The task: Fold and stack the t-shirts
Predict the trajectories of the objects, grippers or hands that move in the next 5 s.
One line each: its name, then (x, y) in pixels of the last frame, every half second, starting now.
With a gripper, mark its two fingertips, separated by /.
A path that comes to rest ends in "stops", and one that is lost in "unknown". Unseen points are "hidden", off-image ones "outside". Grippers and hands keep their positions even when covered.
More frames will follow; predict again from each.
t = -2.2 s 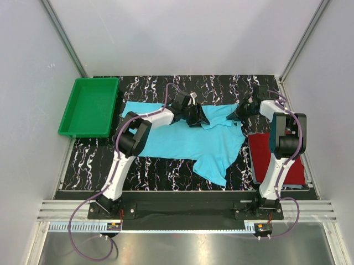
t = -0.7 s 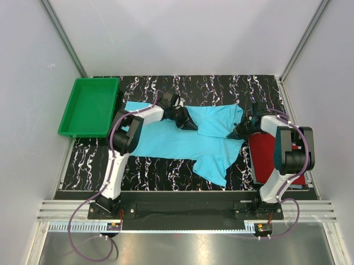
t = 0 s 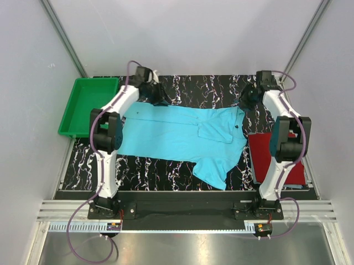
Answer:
turquoise t-shirt: (188, 138) (188, 138) (188, 138) (188, 137) (188, 133) stops
robot's left gripper: (168, 105)/(171, 104) (152, 110)/(154, 108) (147, 111)/(149, 109) (145, 110)/(147, 107) (145, 106)/(148, 103) (141, 100)/(145, 96) (146, 141)/(153, 137) (124, 153)/(132, 145) (117, 155)/(124, 147) (119, 149)/(122, 146) (120, 147)/(120, 146)
robot's right gripper: (234, 103)/(241, 108) (233, 106)/(238, 109) (236, 108)/(239, 110) (241, 110)/(241, 110) (241, 103)/(242, 103) (243, 94)/(252, 99) (218, 124)/(230, 128) (223, 161)/(234, 167) (226, 166)/(236, 175) (224, 166)/(234, 175) (225, 171)/(233, 178)

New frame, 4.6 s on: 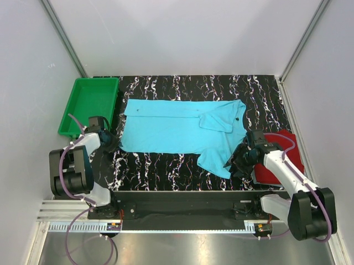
turquoise t-shirt: (189, 131) (189, 131) (188, 131) (186, 130) (184, 129) (184, 123) (184, 119) stops
robot's left gripper: (120, 148)/(121, 146) (120, 147)/(120, 147) (120, 149)/(120, 149) (118, 149)/(118, 149) (117, 144)/(117, 144) (118, 126)/(118, 126) (120, 119)/(120, 119) (122, 119)/(122, 119) (119, 120)/(126, 116) (119, 122)/(128, 118) (122, 132)/(129, 128)
robot's right gripper: (225, 166)/(234, 175) (225, 172)/(233, 179) (227, 173)/(228, 174) (228, 167)/(228, 167) (231, 138)/(231, 138) (230, 112)/(230, 112) (227, 100)/(227, 100) (228, 96)/(228, 96) (228, 98)/(228, 98) (228, 98)/(228, 98) (232, 99)/(232, 99)

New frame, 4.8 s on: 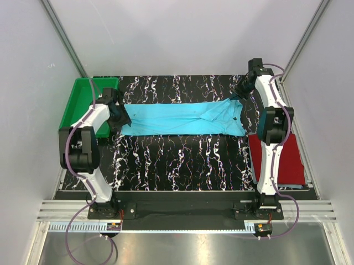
robot's left gripper: (121, 130)/(129, 125) (124, 134)/(127, 133) (123, 135)/(123, 135) (119, 137)/(125, 135) (131, 122)/(139, 120) (137, 132)/(144, 130) (133, 133)/(140, 131) stops
robot's right gripper: (231, 99)/(231, 99) (232, 99)/(232, 99) (234, 100)/(234, 100) (233, 100)/(235, 101) (236, 111)/(244, 117) (237, 127)/(245, 131) (243, 132)/(243, 132) (246, 131)/(248, 132) (237, 126)/(243, 129) (242, 132)/(242, 132) (245, 132)/(249, 133)

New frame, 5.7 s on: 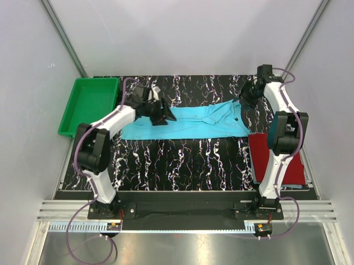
robot's left gripper: (167, 123)/(176, 119) (202, 122)/(207, 117) (209, 122)/(214, 117) (210, 126)/(215, 121) (213, 123)/(214, 121) (210, 120)/(210, 120) (209, 120)/(210, 120) (208, 119)/(209, 119) (205, 118)/(205, 118) stops
robot's right gripper: (233, 102)/(241, 108) (228, 100)/(233, 105) (227, 100)/(233, 104) (226, 102)/(231, 107) (225, 104)/(230, 108) (225, 103)/(230, 108) (226, 104)/(230, 108) (228, 106)/(229, 107) (229, 103)/(229, 103) (226, 98)/(226, 98) (225, 103)/(225, 103)

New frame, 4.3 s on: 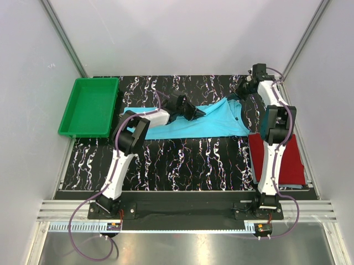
robot's left gripper: (204, 114)/(205, 114) (205, 114)/(205, 114) (202, 120)/(202, 120) (206, 122)/(206, 122) (207, 126)/(207, 126) (204, 132)/(206, 128) (194, 124)/(195, 123) (195, 125)/(195, 125) (195, 124)/(195, 124) (194, 120)/(194, 120) (192, 119)/(194, 118)
robot's right gripper: (227, 98)/(227, 98) (225, 99)/(225, 99) (226, 105)/(226, 105) (228, 111)/(228, 111) (231, 112)/(231, 112) (233, 119)/(234, 119) (235, 117)/(239, 120) (233, 124)/(233, 125) (232, 125)/(232, 126) (230, 128)/(230, 128) (229, 125)/(234, 129)

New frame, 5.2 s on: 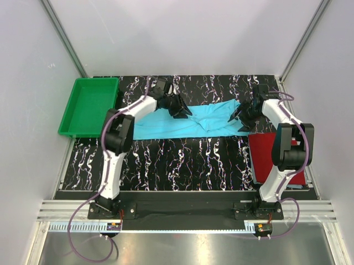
turquoise t-shirt: (186, 121) (186, 121) (186, 121) (185, 123) (185, 135) (189, 136) (190, 139) (194, 139) (196, 134) (196, 129) (196, 129)
robot's left gripper: (187, 117)/(191, 114) (158, 123)/(166, 121) (151, 127)/(160, 126) (157, 137)/(164, 135) (185, 162)/(192, 160) (182, 148)/(192, 146) (169, 162)/(179, 162) (183, 171)/(192, 169) (196, 165)/(205, 162) (194, 163)/(203, 160) (182, 163)/(191, 161)
robot's right gripper: (229, 122)/(238, 130) (213, 112)/(226, 123) (213, 115)/(226, 124) (210, 108)/(225, 114) (205, 103)/(219, 106) (206, 102)/(222, 105) (194, 107)/(211, 109) (193, 115)/(208, 115) (189, 109)/(204, 106) (190, 105)/(205, 102) (199, 105)/(217, 106)

